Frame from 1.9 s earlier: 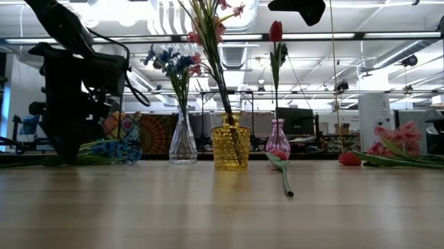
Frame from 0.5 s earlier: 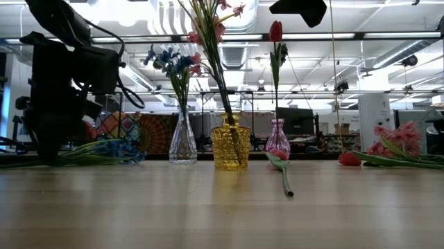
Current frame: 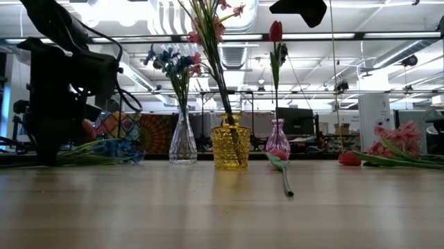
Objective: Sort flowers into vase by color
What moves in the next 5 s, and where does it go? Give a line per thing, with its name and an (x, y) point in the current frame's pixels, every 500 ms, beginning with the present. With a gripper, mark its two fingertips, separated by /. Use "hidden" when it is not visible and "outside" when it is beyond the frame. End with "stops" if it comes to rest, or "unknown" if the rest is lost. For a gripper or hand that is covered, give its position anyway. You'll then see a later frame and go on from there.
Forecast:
blue flower bunch: (97, 154) (99, 153) (101, 151) (113, 129) (122, 96) (133, 38) (131, 5) (133, 1) (156, 2) (164, 9) (167, 14)
robot's left gripper: (43, 161)/(46, 165) (43, 163)/(46, 167) (50, 166)/(50, 166) (76, 142)/(76, 142) (79, 115)/(79, 115) (110, 67)/(110, 67) (133, 7)/(133, 7) (133, 5)/(133, 5) (161, 20)/(161, 20) (170, 35)/(170, 35) (174, 45)/(174, 45)
robot's right gripper: outside/(272, 9) outside/(272, 9) outside/(272, 9) outside/(272, 8) outside/(272, 8) outside/(272, 8) outside/(272, 7) outside/(271, 6) outside/(264, 11) (260, 3)/(263, 14) (257, 2)/(261, 13)

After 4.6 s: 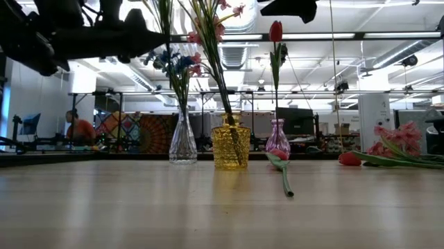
blue flower bunch: (164, 10) (168, 15) (172, 20) (176, 25) (176, 25) (177, 26) (177, 27) (179, 29) (182, 31) stops
robot's left gripper: (170, 38)/(170, 38) (176, 47)/(176, 47) (183, 50)/(183, 50) (182, 54)/(182, 54) (184, 54)/(184, 54) (184, 55)/(184, 55) (184, 58)/(184, 58) (184, 58)/(184, 58) (186, 61)/(186, 61) stops

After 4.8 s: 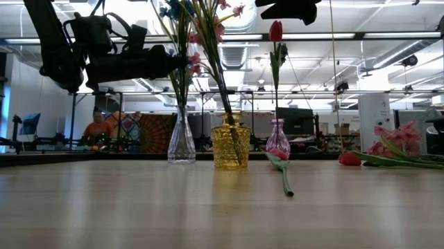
robot's left gripper: (186, 62)/(186, 62) (186, 63)/(186, 63) (185, 64)/(185, 64) (186, 66)/(186, 66) (186, 67)/(186, 67) (186, 70)/(186, 70) (186, 73)/(187, 73) (186, 73)/(187, 73) stops

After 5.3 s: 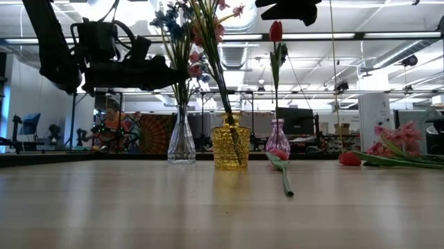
blue flower bunch: (177, 43) (175, 44) (173, 46) (173, 47) (173, 48) (173, 48) (175, 47) (171, 48) stops
robot's left gripper: (185, 78)/(189, 77) (181, 80)/(185, 79) (178, 81)/(182, 80) (177, 83)/(184, 82) (175, 87)/(182, 86) (170, 82)/(175, 81) (177, 76)/(181, 74) (177, 77)/(180, 76) (176, 82)/(178, 81) stops

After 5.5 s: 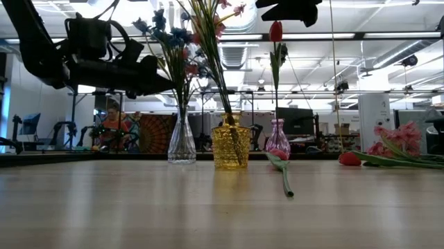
robot's left gripper: (177, 87)/(177, 87) (177, 90)/(177, 90) (176, 91)/(177, 91) (175, 91)/(179, 90) (173, 93)/(178, 92) (163, 99)/(166, 98) (156, 83)/(159, 80) (157, 85)/(160, 82) (157, 89)/(160, 86) (156, 90)/(160, 86) (156, 84)/(159, 80)
robot's right gripper: (258, 7)/(263, 18) (258, 7)/(263, 18) (259, 8)/(263, 18) (260, 12)/(265, 23) (260, 12)/(265, 23) (262, 15)/(267, 26) (301, 68)/(313, 77) (351, 123)/(366, 123) (374, 135)/(385, 131) (395, 157)/(409, 151) (396, 170)/(409, 165)

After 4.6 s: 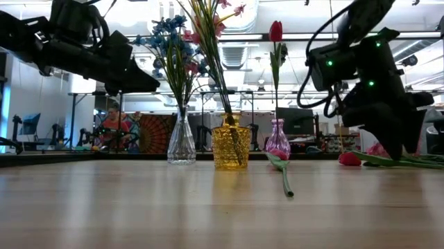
red tulip: (381, 160) (381, 160) (379, 161) (370, 152) (358, 138) (335, 97) (309, 49) (294, 30) (287, 36) (281, 45) (279, 48)
robot's left gripper: (156, 90)/(160, 86) (155, 81)/(158, 77) (154, 78)/(157, 74) (154, 79)/(157, 76) (155, 84)/(158, 81) stops
robot's right gripper: (399, 160)/(413, 154) (397, 171)/(410, 166) (395, 171)/(402, 169) (395, 170)/(395, 170) (376, 149)/(376, 149) (324, 101)/(324, 101) (300, 54)/(300, 54) (293, 32)/(293, 32) (286, 37)/(286, 37) (280, 45)/(280, 45) (279, 47)/(279, 47)

